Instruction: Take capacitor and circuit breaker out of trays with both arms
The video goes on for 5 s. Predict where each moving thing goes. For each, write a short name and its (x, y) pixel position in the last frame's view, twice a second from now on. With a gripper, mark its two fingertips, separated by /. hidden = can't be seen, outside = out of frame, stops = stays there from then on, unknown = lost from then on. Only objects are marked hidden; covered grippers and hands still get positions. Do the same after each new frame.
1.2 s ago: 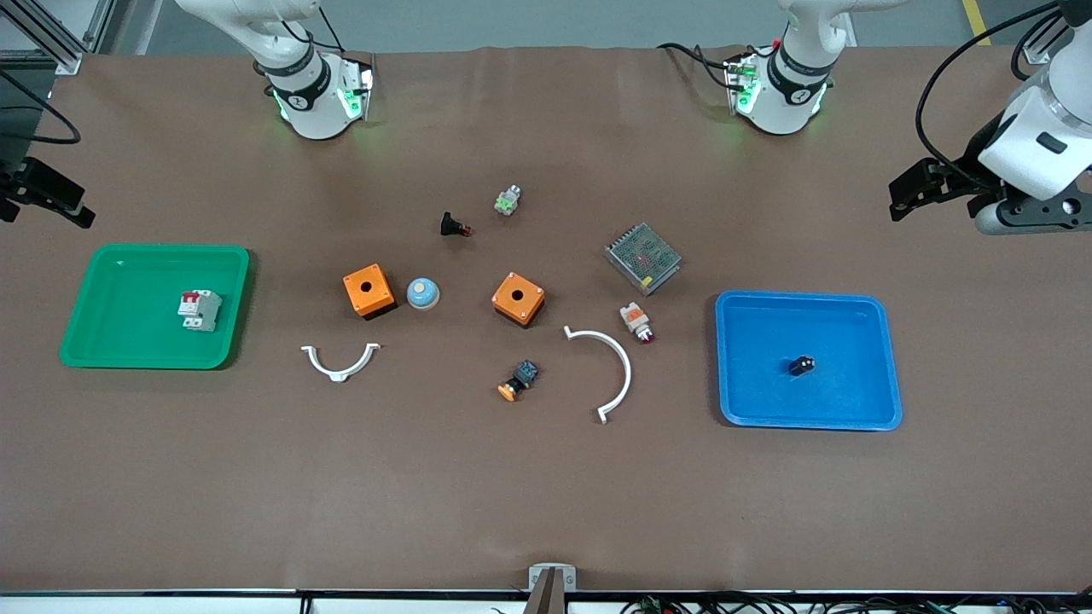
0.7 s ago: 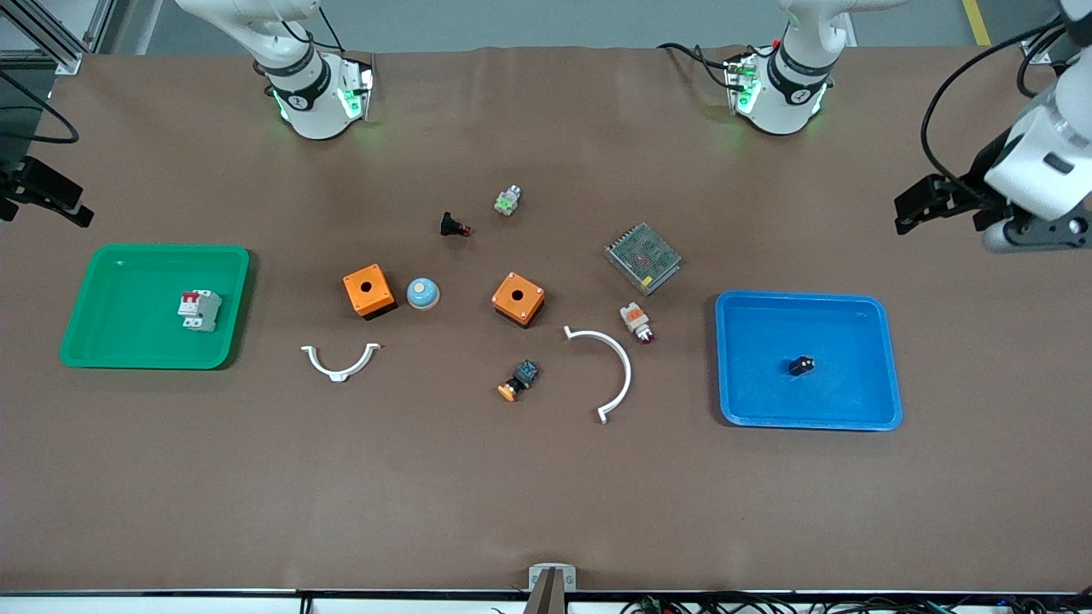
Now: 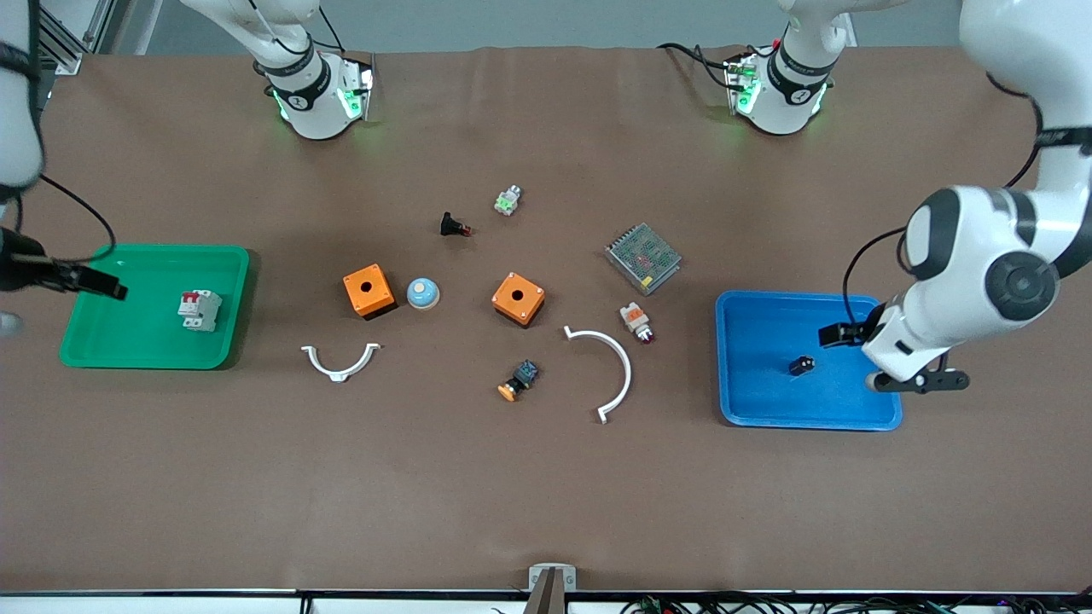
white and red circuit breaker: (200, 310) (200, 310) (200, 310) (200, 310) (204, 315) (269, 322) (349, 331) (387, 342) stops
small black capacitor: (802, 365) (802, 365) (782, 357) (761, 348) (749, 343) hidden hidden hidden (573, 280) stops
robot's left gripper: (829, 342)/(882, 339) (796, 365)/(834, 364) (789, 365)/(812, 364) (789, 370)/(806, 370) (680, 323)/(698, 322) (586, 295)/(602, 292) (564, 282)/(579, 279) (558, 286)/(585, 278) (620, 336)/(667, 316) (775, 368)/(835, 353) (892, 332)/(966, 322)
robot's right gripper: (66, 283)/(120, 291) (127, 319)/(173, 323) (153, 316)/(195, 319) (181, 309)/(209, 310) (187, 317)/(205, 317) (260, 324)/(279, 328) (345, 336)/(363, 343) (374, 342)/(391, 349) (360, 342)/(390, 355) (259, 325)/(301, 342) (164, 280)/(215, 292)

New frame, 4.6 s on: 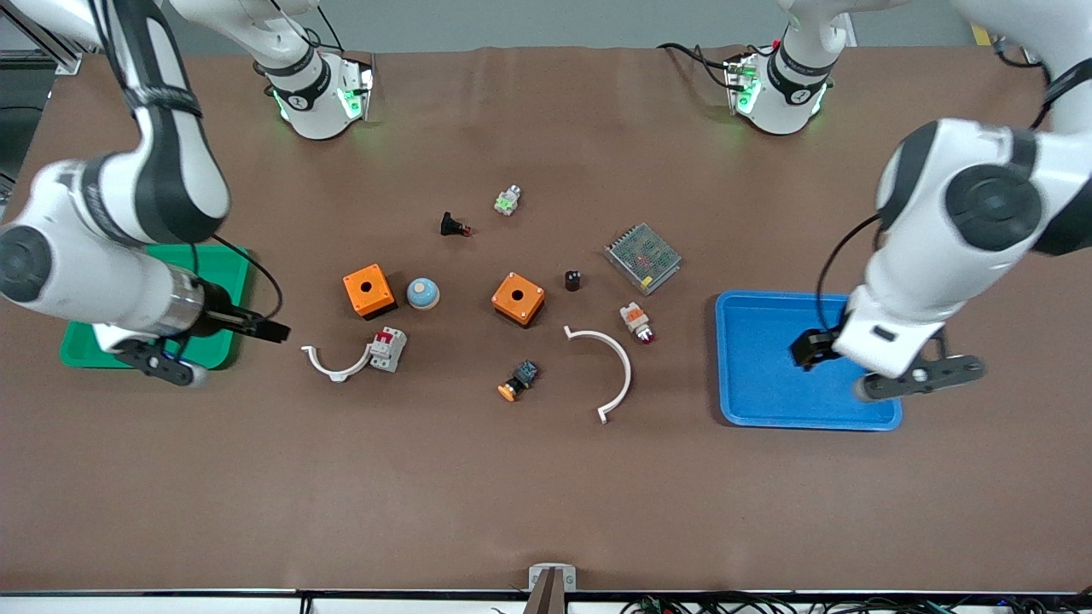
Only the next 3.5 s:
robot's left gripper: (807, 365)/(870, 352) (907, 321)/(981, 312) (944, 271)/(1019, 269) (942, 225)/(1016, 223) (938, 208)/(1010, 202) (934, 208)/(1006, 202) (922, 211)/(993, 207) (907, 210)/(979, 207)
robot's right gripper: (239, 316)/(284, 332) (140, 267)/(192, 278) (82, 232)/(143, 244) (48, 232)/(114, 244) stops

